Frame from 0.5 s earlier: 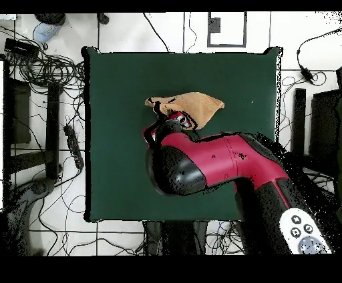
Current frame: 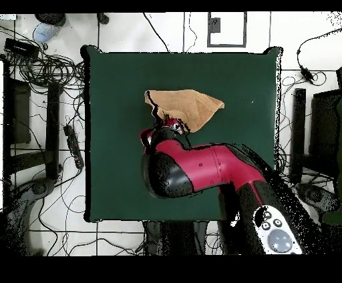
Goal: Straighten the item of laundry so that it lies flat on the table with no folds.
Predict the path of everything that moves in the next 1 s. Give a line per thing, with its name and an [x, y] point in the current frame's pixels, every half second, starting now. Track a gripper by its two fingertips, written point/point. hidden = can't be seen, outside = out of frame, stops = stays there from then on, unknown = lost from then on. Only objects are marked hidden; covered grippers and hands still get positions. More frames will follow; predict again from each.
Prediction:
gripper: [160, 117]/[160, 117] [165, 123]/[165, 123] [161, 139]/[161, 139]

